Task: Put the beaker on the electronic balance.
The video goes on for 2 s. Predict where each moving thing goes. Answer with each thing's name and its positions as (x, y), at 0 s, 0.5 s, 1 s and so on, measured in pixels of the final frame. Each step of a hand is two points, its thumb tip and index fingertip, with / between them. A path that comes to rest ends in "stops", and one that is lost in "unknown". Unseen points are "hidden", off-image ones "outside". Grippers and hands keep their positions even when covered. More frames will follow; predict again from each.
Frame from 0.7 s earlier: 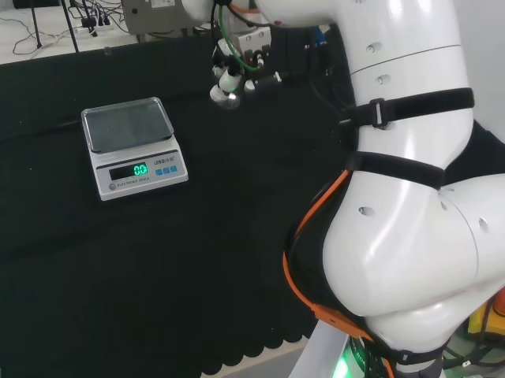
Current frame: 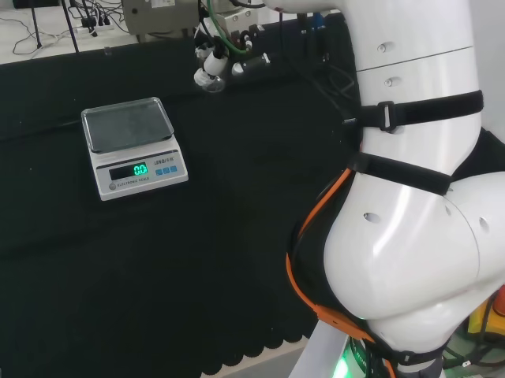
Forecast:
clear glass beaker: (212, 68) (182, 72) (157, 83) (141, 93) (134, 103)
five-fingered robot hand: (201, 80)/(201, 54) (171, 82)/(169, 56) (148, 94)/(142, 69) (133, 105)/(125, 81) (125, 115)/(117, 91)

